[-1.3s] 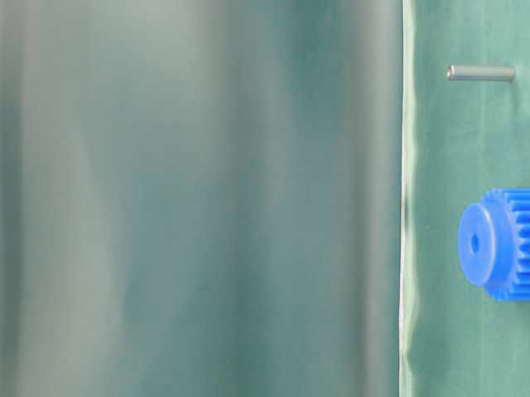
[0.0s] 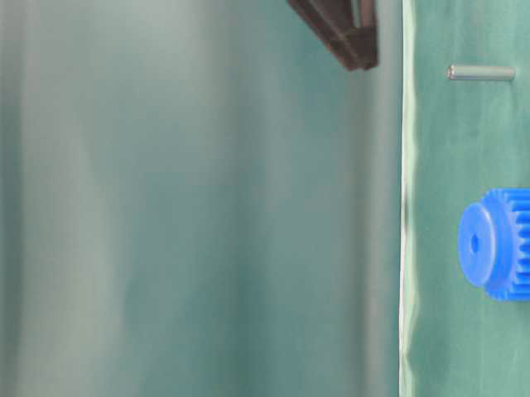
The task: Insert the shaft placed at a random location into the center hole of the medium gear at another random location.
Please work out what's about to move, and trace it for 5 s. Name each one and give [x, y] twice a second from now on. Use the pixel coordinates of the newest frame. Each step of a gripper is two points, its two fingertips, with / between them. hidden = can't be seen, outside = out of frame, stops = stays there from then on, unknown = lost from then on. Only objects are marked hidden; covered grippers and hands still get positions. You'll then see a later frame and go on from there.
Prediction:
silver metal shaft: [481, 73] [481, 73] [481, 73] [479, 73] [429, 71] [396, 83] [395, 124] [401, 214] [403, 256] [430, 257] [444, 259]
black robot gripper: [369, 66]/[352, 67] [441, 80]/[417, 76] [454, 84]/[440, 81] [454, 86]/[447, 84] [404, 84]/[399, 81] [371, 97]/[366, 94] [369, 138]/[364, 134] [374, 229]/[369, 225] [374, 274]/[370, 269] [402, 275]/[397, 270] [416, 279]/[411, 275]

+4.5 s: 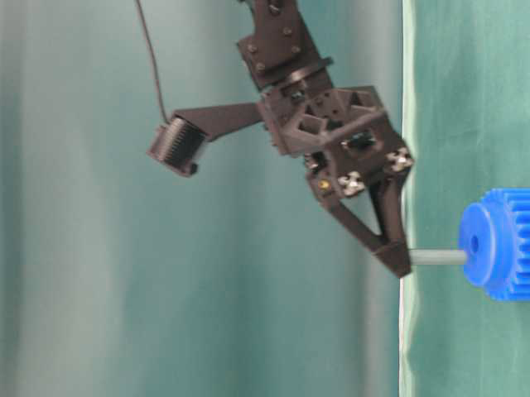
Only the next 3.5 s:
silver metal shaft: [431, 257] [444, 259] [402, 253] [440, 251] [441, 253] hidden hidden hidden
black robot gripper: [402, 275]/[397, 270] [416, 280]/[412, 275] [373, 271]/[368, 266] [412, 270]/[407, 265] [414, 275]/[409, 270] [431, 270]/[426, 265] [448, 264]/[443, 259] [465, 258]/[460, 253]

